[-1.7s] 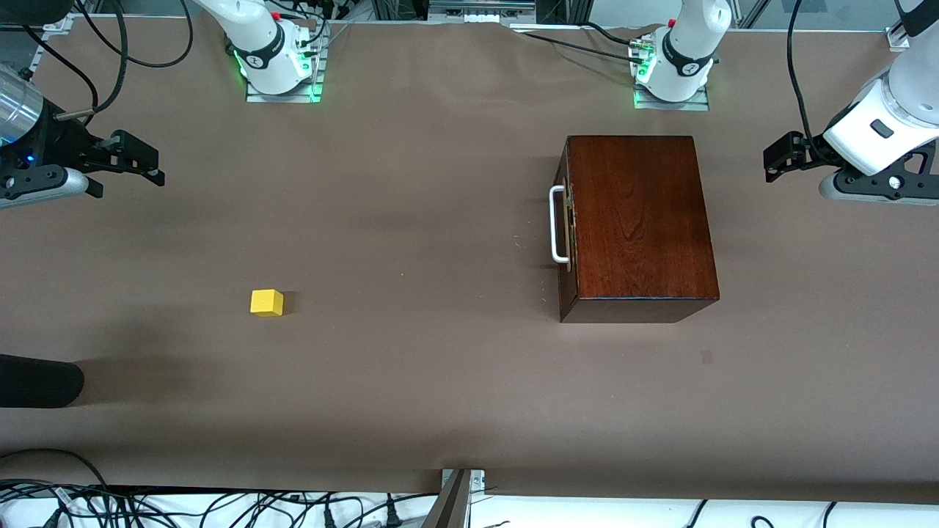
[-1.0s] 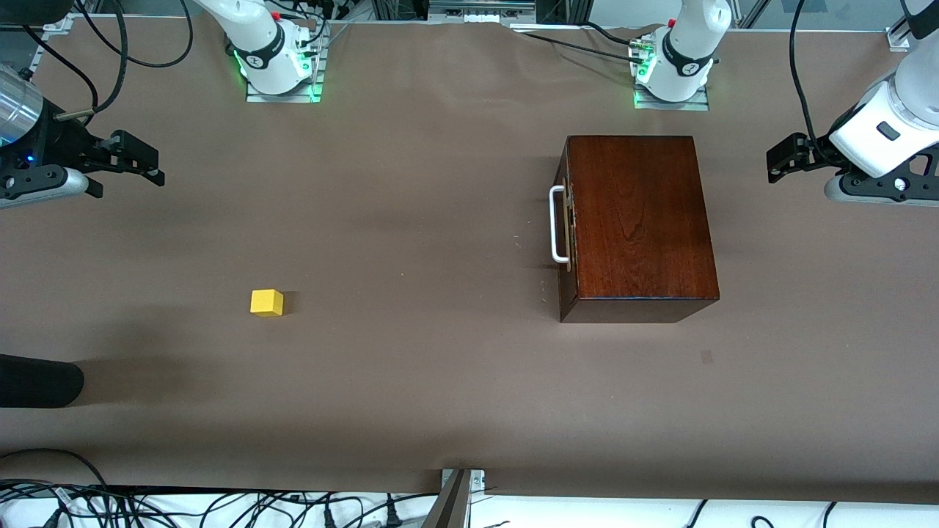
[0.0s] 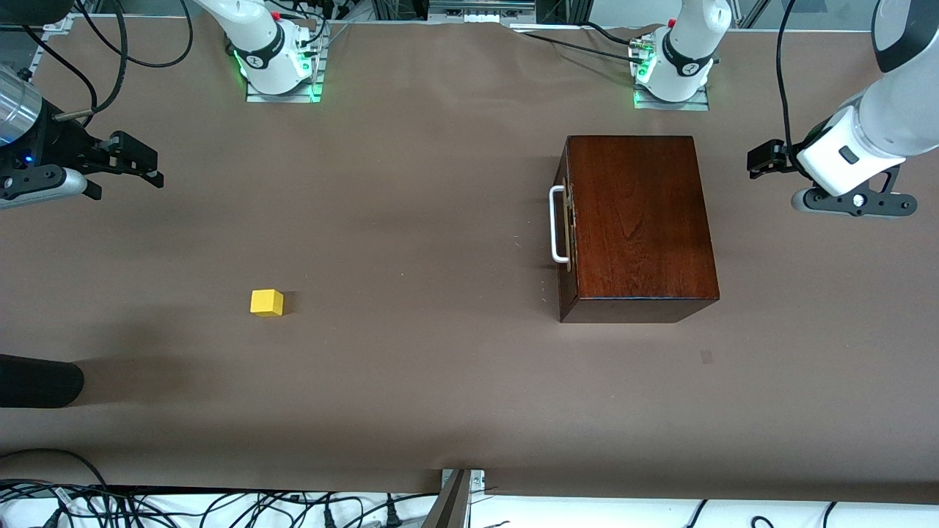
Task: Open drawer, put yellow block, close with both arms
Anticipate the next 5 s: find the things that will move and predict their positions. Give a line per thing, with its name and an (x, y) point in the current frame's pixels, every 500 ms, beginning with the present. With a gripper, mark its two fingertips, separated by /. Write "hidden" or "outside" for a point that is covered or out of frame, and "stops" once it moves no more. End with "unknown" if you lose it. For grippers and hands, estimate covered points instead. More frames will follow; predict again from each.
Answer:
wooden drawer with white handle: (587, 226) (587, 226) (587, 226) (587, 226) (587, 226) (587, 226) (586, 226) (582, 226) (573, 226) (559, 226) (549, 226)
robot's left gripper: (755, 171)/(814, 176) (713, 165)/(770, 174) (582, 184)/(634, 186) (518, 206)/(561, 203) (524, 223)/(564, 219) (522, 227)/(562, 223) (520, 236)/(559, 231) (516, 237)/(555, 230) (497, 237)/(535, 229) (483, 237)/(522, 229) (470, 238)/(509, 229)
robot's right gripper: (102, 194)/(159, 183) (100, 195)/(156, 185) (97, 196)/(154, 186) (93, 196)/(151, 187) (92, 196)/(151, 187) (93, 197)/(151, 188) (102, 205)/(158, 196) (120, 235)/(174, 227) (181, 295)/(225, 289) (217, 318)/(258, 316) (238, 316)/(277, 313)

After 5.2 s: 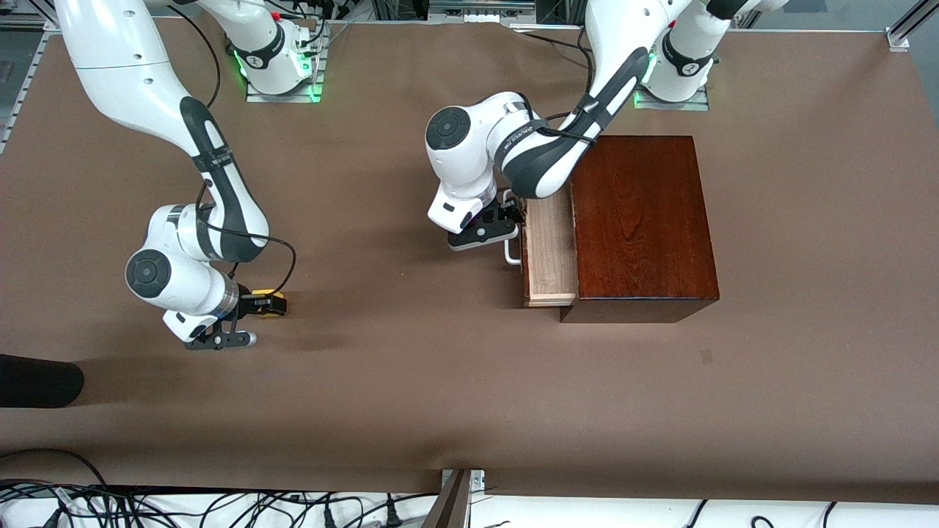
yellow block: (267, 302) (267, 302) (268, 302) (301, 298) (401, 244) (492, 192) (520, 180) (536, 177) (540, 186) (541, 202) (541, 207)
robot's left gripper: (468, 238)/(507, 228) (493, 226)/(539, 216) (623, 211)/(681, 213) (717, 192)/(775, 197) (738, 172)/(794, 180) (743, 180)/(802, 190) (774, 203)/(834, 208) (784, 184)/(845, 188) stops
robot's right gripper: (241, 314)/(279, 311) (249, 312)/(278, 310) (253, 311)/(275, 309) (288, 309)/(311, 304) (386, 272)/(407, 257) (485, 208)/(498, 189) (529, 183)/(536, 163) (548, 191)/(550, 171) (549, 202)/(547, 183) (550, 215)/(548, 196) (549, 219)/(546, 200)

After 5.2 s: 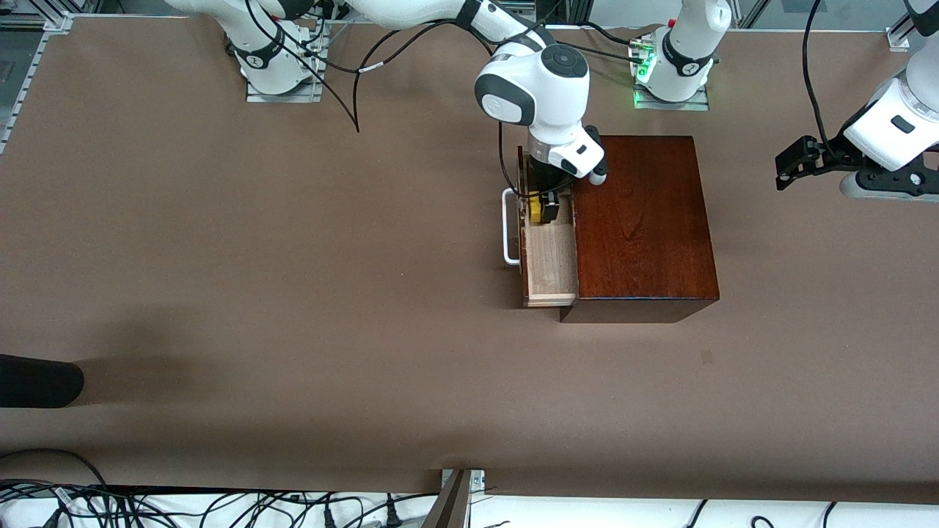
wooden drawer with white handle: (544, 226) (544, 226) (544, 226) (544, 226) (544, 226) (544, 226) (544, 226) (561, 226) (583, 226) stops
robot's left gripper: (780, 184)/(841, 188) (779, 184)/(840, 188) (733, 161)/(789, 171) (618, 129)/(661, 158) (517, 168)/(532, 212) (482, 201)/(482, 241) (493, 211)/(488, 248) (517, 210)/(510, 247) (543, 211)/(538, 249) stops
robot's right gripper: (545, 222)/(541, 198) (550, 203)/(550, 166) (433, 207)/(464, 160) (198, 220)/(260, 184) (130, 206)/(190, 192) (113, 212)/(169, 207) (114, 215)/(170, 211) stops

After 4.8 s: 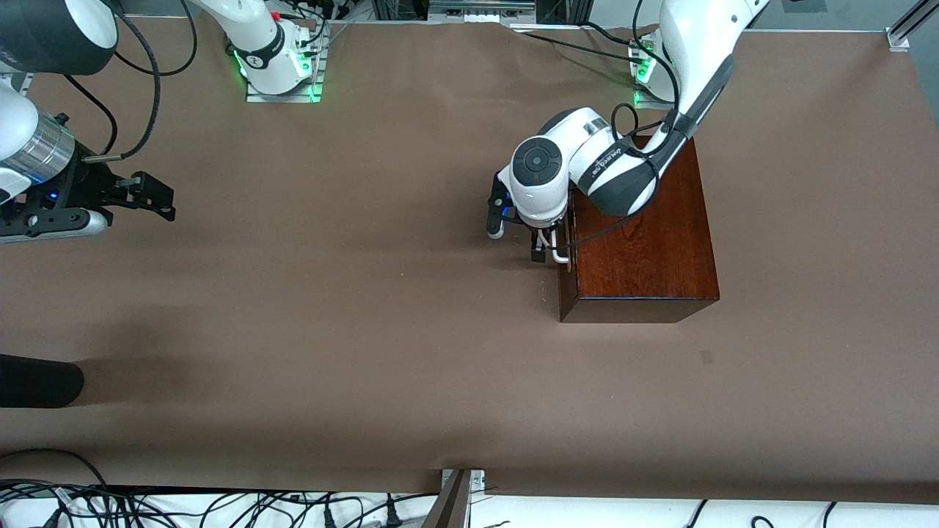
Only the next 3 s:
robot's left gripper: (546, 213)/(541, 252) (533, 198)/(538, 240) (587, 176)/(616, 219) (707, 204)/(751, 239) (752, 207)/(810, 232) (776, 192)/(838, 192) (762, 194)/(821, 195)

